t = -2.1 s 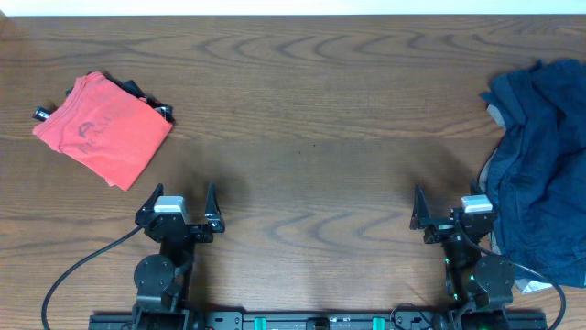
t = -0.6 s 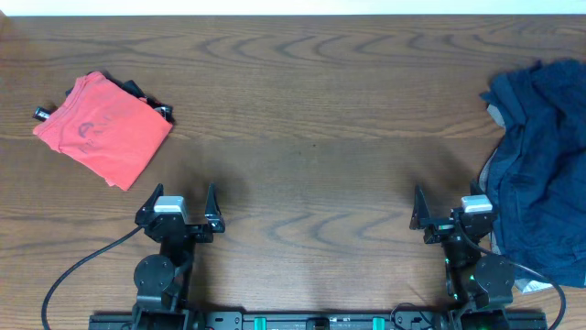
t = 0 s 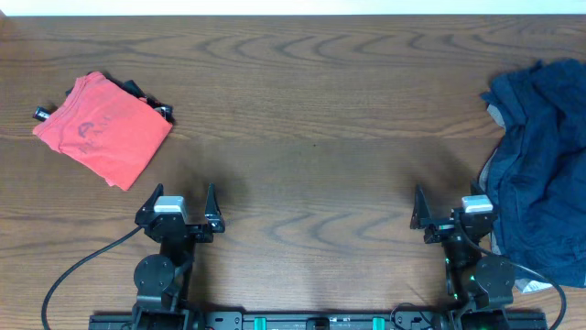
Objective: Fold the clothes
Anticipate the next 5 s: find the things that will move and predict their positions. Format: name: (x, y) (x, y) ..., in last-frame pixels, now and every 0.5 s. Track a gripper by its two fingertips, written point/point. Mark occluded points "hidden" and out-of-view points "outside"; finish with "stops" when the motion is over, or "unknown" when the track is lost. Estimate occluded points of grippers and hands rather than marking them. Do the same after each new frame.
navy blue shorts: (544, 165) (544, 165) (544, 165) (544, 165) (544, 165) (544, 165) (544, 165) (543, 164) (542, 162) (540, 149) (507, 148)
robot's left gripper: (162, 187)/(211, 186) (163, 187)/(211, 186) (170, 196)/(215, 194) (179, 199)/(225, 199) (189, 211)/(234, 211) stops
robot's right gripper: (419, 185)/(470, 181) (418, 186)/(468, 181) (422, 187)/(472, 186) (427, 187)/(477, 187) (450, 177)/(500, 189) (498, 197)/(534, 217) (503, 205)/(532, 223) (502, 206)/(526, 221) (512, 211)/(512, 211) (560, 151)/(560, 151) (488, 98)/(488, 98)

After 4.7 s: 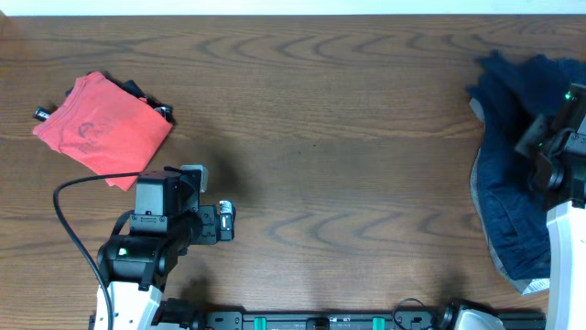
navy blue shorts: (538, 139) (492, 153) (451, 158) (449, 158) (449, 158) (449, 158) (438, 165) (386, 202) (370, 208) (368, 207) (356, 182)
robot's left gripper: (190, 211)/(234, 211) (190, 211)/(234, 211) (190, 211)/(234, 211) (210, 196)/(249, 188) (281, 191)/(316, 189) (338, 189)/(367, 191) (349, 219)/(350, 219) (262, 258)/(263, 258) (254, 256)/(255, 256) (254, 254)/(255, 254) (246, 237)/(246, 236)
robot's right gripper: (554, 136)/(554, 136) (451, 110)/(451, 110) (354, 168)/(371, 164) (405, 137)/(451, 144) (461, 148)/(509, 169) (464, 155)/(514, 175) (469, 159)/(518, 177) (392, 148)/(429, 144) (317, 113)/(353, 96) (305, 123)/(322, 112) (362, 81)/(362, 81)

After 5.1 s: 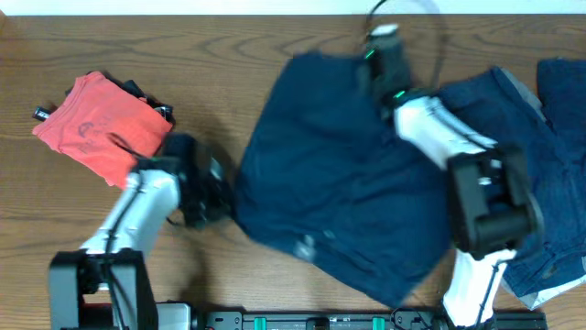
navy blue shorts: (353, 176) (325, 126) (325, 126) (320, 130) (313, 135) (305, 140) (302, 142) (301, 143) (297, 145) (291, 156) (305, 158)
robot's left gripper: (233, 213)/(234, 213) (173, 122)/(205, 109) (221, 204)/(256, 188) (269, 231)/(302, 209) (273, 224)/(273, 223) (214, 222)/(215, 221) (215, 224)/(216, 224) (215, 227)/(216, 226) (215, 230)/(216, 229) (219, 249)/(219, 248) (213, 244)/(214, 244)
robot's right gripper: (386, 58)/(386, 58) (412, 66)/(458, 68) (447, 126)/(492, 142) (447, 133)/(490, 153) (444, 140)/(487, 160) (403, 166)/(444, 182) (383, 206)/(423, 228) (386, 219)/(416, 248) (411, 225)/(411, 226) (430, 221)/(430, 221) (468, 165)/(468, 165)

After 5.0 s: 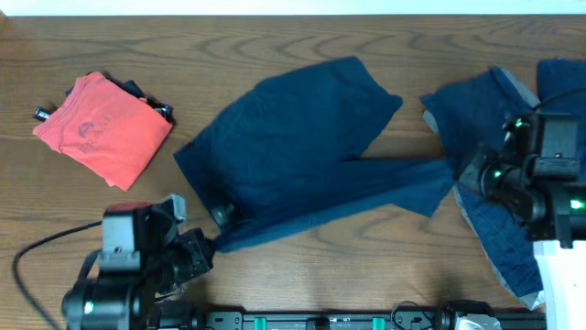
navy blue shorts: (305, 158) (319, 160) (331, 162) (337, 164) (350, 145) (341, 146) (332, 146) (323, 149) (314, 157) (304, 164) (300, 156)
robot's left gripper: (213, 244)/(214, 244) (171, 193)/(172, 193) (227, 207)/(245, 193) (267, 211)/(273, 207) (259, 168)/(264, 166) (228, 159)/(242, 151) (265, 223)/(295, 207) (286, 264)/(316, 245) (282, 257)/(283, 257) (255, 261)/(256, 261) (216, 212)/(217, 211)
robot's right gripper: (468, 165)/(468, 165) (451, 76)/(451, 76) (438, 90)/(438, 90) (452, 127)/(452, 127) (468, 152)/(468, 152) (458, 164)/(458, 164) (457, 163)/(458, 164) (457, 164)/(458, 165) (460, 166)/(460, 166) (465, 162)/(465, 162) (417, 76)/(417, 76)

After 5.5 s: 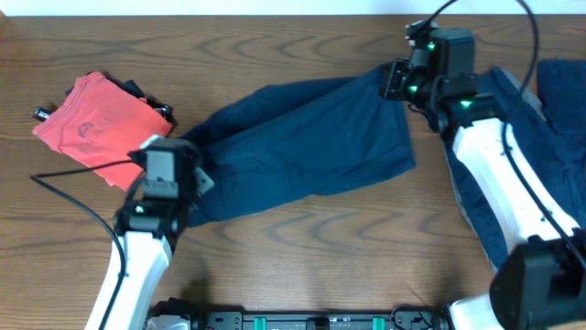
navy blue shorts: (298, 145) (289, 143) (282, 141) (282, 143) (291, 150) (315, 167) (328, 176) (325, 175) (318, 175) (296, 181) (288, 183)
robot's left gripper: (188, 173)/(189, 172) (180, 156)/(187, 150) (175, 168)/(205, 144) (199, 189)/(229, 170) (201, 198)/(231, 180) (210, 232)/(245, 215) (197, 212)/(235, 197) (230, 208)/(236, 204) (217, 177)/(218, 177) (214, 160)/(215, 160) (232, 144)/(233, 144)
robot's right gripper: (383, 67)/(383, 67) (355, 59)/(361, 60) (350, 96)/(352, 96) (358, 139)/(358, 139) (383, 133)/(384, 133) (424, 171)/(424, 171) (431, 145)/(459, 153) (425, 142)/(452, 148) (387, 150)/(387, 150) (272, 196)/(272, 196) (264, 196)/(270, 193)

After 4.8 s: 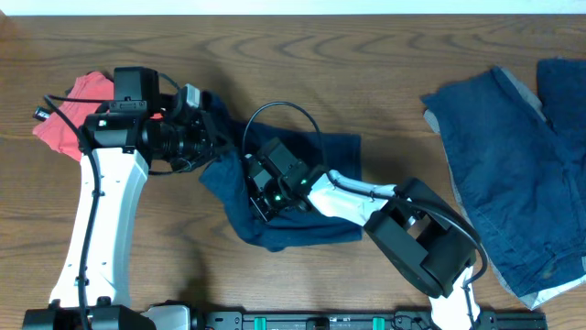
navy blue shorts: (284, 183) (298, 182) (311, 184) (320, 187) (321, 187) (321, 198) (324, 210) (339, 202) (337, 197) (308, 166) (279, 135)
robot's left gripper: (229, 142)/(230, 142) (244, 151)/(245, 151) (295, 160)/(296, 160) (323, 171)/(344, 169) (270, 101)/(291, 98) (269, 143)/(288, 141) (245, 211)/(266, 208) (260, 171)/(299, 165) (281, 162)/(315, 163) (330, 184)/(337, 184) (267, 134)/(267, 134)
robot's right gripper: (246, 206)/(247, 205) (334, 161)/(341, 160) (368, 186)/(374, 185) (372, 191)/(380, 190) (396, 143)/(407, 143) (341, 215)/(351, 213) (357, 217)/(368, 218) (372, 163)/(388, 164) (372, 167)/(390, 169) (373, 168)/(390, 170) (393, 159)/(414, 161)

